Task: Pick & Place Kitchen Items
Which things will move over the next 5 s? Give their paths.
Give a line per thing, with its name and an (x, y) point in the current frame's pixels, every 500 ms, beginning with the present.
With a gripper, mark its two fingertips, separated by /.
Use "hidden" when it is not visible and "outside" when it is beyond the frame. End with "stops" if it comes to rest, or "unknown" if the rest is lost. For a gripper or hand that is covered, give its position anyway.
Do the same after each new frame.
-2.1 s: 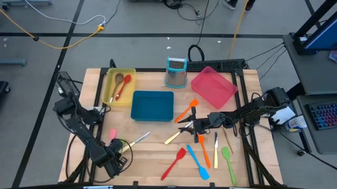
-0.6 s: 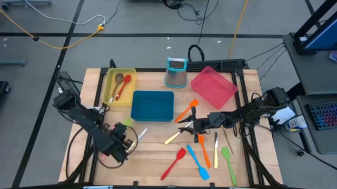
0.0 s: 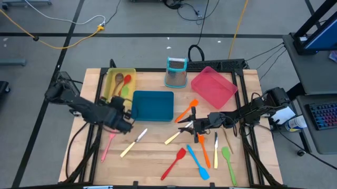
light green spoon: (121, 102) (124, 89) (125, 82) (123, 83) (123, 86) stops
robot's left gripper: (118, 100)/(119, 101) (118, 87)/(119, 88) (122, 80)/(124, 81) (119, 82)/(121, 83) (120, 85)/(122, 86) (121, 84)/(123, 86) (120, 80)/(123, 82) (125, 80)/(128, 82) (135, 97)/(137, 100) (144, 105)/(146, 108) (145, 105)/(147, 109)
robot's right gripper: (178, 128)/(178, 123) (178, 128)/(178, 123) (178, 128)/(178, 123) (178, 128)/(178, 123) (178, 128)/(178, 123) (178, 128)/(178, 123) (178, 128)/(178, 123) (178, 128)/(178, 123) (180, 131)/(180, 127) (182, 134)/(183, 130) (196, 133)/(197, 129)

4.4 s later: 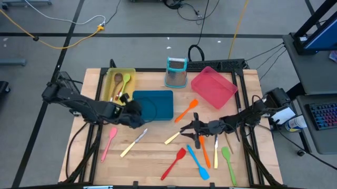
gold metal spoon: (226, 136) (226, 136) (226, 136) (226, 136) (226, 136) (226, 135) (210, 124) (193, 124) (188, 126) (185, 127) (184, 126)
robot's left gripper: (142, 104)/(144, 107) (145, 105)/(147, 109) (145, 105)/(147, 109) (145, 105)/(147, 108) (146, 105)/(147, 109) (146, 105)/(148, 109) (148, 106)/(150, 109) (160, 112)/(161, 116) (172, 121)/(172, 126) (178, 122)/(178, 126) (180, 120)/(180, 124)
robot's right gripper: (181, 134)/(181, 129) (193, 132)/(194, 128) (217, 135)/(220, 132) (223, 132)/(227, 130) (225, 129)/(228, 127) (224, 129)/(225, 129) (203, 118)/(203, 118) (187, 119)/(187, 118) (182, 125)/(182, 124) (181, 123)/(181, 122) (180, 121)/(180, 121)

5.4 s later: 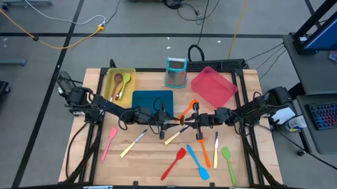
gold metal spoon: (184, 124) (184, 124) (184, 124) (182, 122) (178, 118) (157, 103) (132, 87) (122, 83) (118, 85) (115, 87) (115, 87)
robot's left gripper: (180, 120)/(180, 125) (181, 121)/(181, 125) (184, 120)/(184, 124) (183, 122)/(184, 123) (182, 117)/(182, 118) (160, 102)/(160, 103) (128, 86)/(129, 86) (118, 84)/(119, 85) (115, 87)/(116, 87) (115, 86)/(119, 88) (121, 83)/(124, 85)
robot's right gripper: (180, 121)/(180, 121) (180, 121)/(180, 121) (180, 122)/(180, 121) (180, 122)/(180, 121) (180, 123)/(180, 118) (180, 119)/(181, 113) stops

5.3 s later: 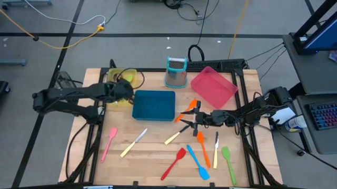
cream-handled knife: (134, 143) (134, 143) (134, 143) (134, 143) (135, 143) (136, 144) (140, 141) (152, 137) stops
robot's left gripper: (127, 89)/(130, 91) (137, 108)/(139, 111) (134, 133)/(135, 136) (131, 141)/(132, 144) (133, 144)/(134, 146) (135, 142)/(136, 145) (138, 139)/(139, 139) (158, 132)/(158, 133) (144, 132)/(144, 135) (141, 135)/(142, 139) (143, 137)/(144, 141)
robot's right gripper: (180, 119)/(181, 113) (180, 119)/(181, 113) (180, 119)/(181, 113) (180, 117)/(181, 111) (179, 111)/(181, 105) stops

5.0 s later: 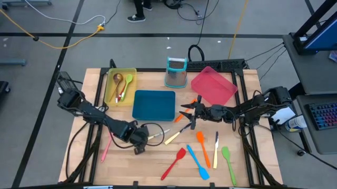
cream-handled knife: (153, 136) (153, 136) (153, 136) (158, 134) (163, 125) (155, 111) (150, 105) (151, 104) stops
robot's left gripper: (143, 137)/(144, 141) (143, 139)/(144, 143) (142, 138)/(143, 142) (148, 136)/(149, 138) (150, 124)/(150, 127) (147, 110)/(148, 112) (136, 105)/(136, 108) (143, 103)/(143, 106) (144, 102)/(145, 108) (153, 100)/(154, 107) (157, 111)/(159, 117)

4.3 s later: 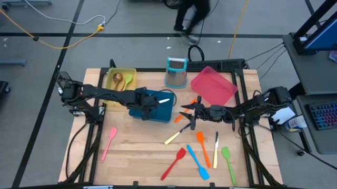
cream-handled knife: (179, 133) (179, 133) (179, 133) (179, 133) (179, 133) (179, 133) (179, 133) (179, 134) (179, 135) (176, 132) (171, 125)
robot's left gripper: (149, 100)/(150, 106) (157, 106)/(158, 113) (159, 117)/(161, 124) (159, 118)/(161, 125) (159, 118)/(160, 125) (159, 118)/(160, 125) (159, 118)/(160, 125) (159, 118)/(160, 125) (159, 118)/(161, 125) (166, 125)/(168, 132) (167, 124)/(169, 131)
robot's right gripper: (179, 111)/(181, 106) (179, 111)/(181, 106) (180, 112)/(181, 107) (182, 130)/(180, 125) (173, 139)/(171, 132) (174, 141)/(172, 135) (175, 138)/(173, 132) (175, 136)/(174, 134) (175, 137)/(175, 136) (175, 137)/(174, 135) (170, 124)/(169, 123)

